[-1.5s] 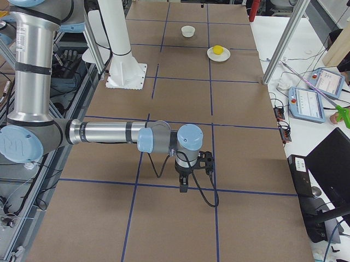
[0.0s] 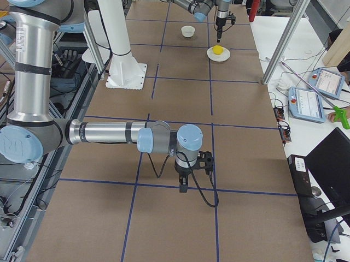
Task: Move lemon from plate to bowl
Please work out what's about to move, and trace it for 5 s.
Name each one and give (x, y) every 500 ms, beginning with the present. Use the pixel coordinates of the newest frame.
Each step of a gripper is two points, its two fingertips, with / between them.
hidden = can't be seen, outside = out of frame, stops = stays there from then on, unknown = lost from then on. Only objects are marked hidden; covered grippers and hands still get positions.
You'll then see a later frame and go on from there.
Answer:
yellow lemon: (218, 50) (218, 50) (218, 50) (218, 50) (219, 47) (220, 44) (216, 38) (202, 26) (194, 21) (191, 21) (191, 23)
right gripper: (218, 43)/(218, 39) (219, 47)/(219, 43) (219, 51)/(219, 47) (219, 52)/(219, 49) (219, 50)/(219, 47) (220, 48)/(220, 44) (216, 42)/(216, 38) (202, 30)/(202, 27) (193, 25)/(193, 23) (191, 26)/(191, 23) (190, 27)/(190, 25)

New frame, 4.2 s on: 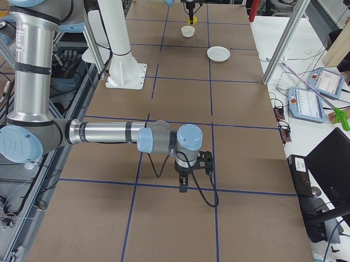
yellow lemon: (192, 20) (191, 22) (190, 24) (189, 27) (189, 29) stops

